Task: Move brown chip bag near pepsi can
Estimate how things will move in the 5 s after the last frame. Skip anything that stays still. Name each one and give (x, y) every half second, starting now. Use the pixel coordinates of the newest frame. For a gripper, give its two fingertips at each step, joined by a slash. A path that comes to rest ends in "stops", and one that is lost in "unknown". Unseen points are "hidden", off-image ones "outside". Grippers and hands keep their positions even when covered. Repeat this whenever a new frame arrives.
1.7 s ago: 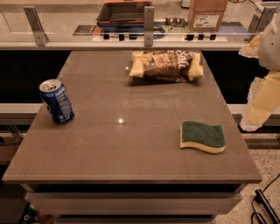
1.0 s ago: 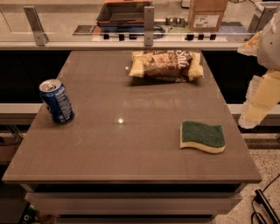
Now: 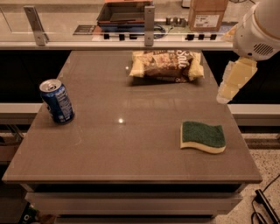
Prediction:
robot gripper with yellow fingers: (222, 101)/(222, 38) (206, 90)/(207, 32) (188, 84)/(190, 30) (174, 83)/(174, 34) (162, 84)/(161, 39) (162, 85)/(162, 44) (163, 84)/(164, 48) (164, 84)/(166, 50) (164, 81)/(166, 53) (163, 78)/(165, 55) (162, 75)/(165, 58)

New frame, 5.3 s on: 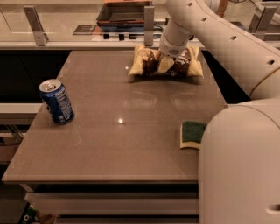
robot gripper with yellow fingers: (162, 73)/(165, 58) (162, 73)/(165, 58) (162, 71)/(165, 58) (162, 71)/(165, 58) (162, 71)/(165, 58) (162, 71)/(165, 58) (162, 71)/(165, 58) (162, 71)/(165, 58) (162, 71)/(165, 58) (165, 68)/(167, 55) (164, 68)/(166, 54)

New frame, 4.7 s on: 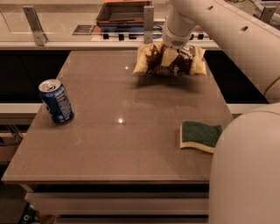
brown chip bag: (170, 60) (168, 59) (167, 59) (163, 59) (154, 62) (152, 70) (150, 79) (142, 91) (135, 104) (129, 114) (124, 119)
robot gripper with yellow fingers: (165, 68)/(168, 55) (163, 68)/(166, 54) (161, 67)/(164, 53) (157, 68)/(159, 53) (149, 71)/(151, 56) (146, 80)/(147, 64) (144, 89)/(144, 72) (137, 101)/(135, 83) (131, 114)/(128, 96) (126, 124)/(122, 105) (123, 128)/(117, 110)

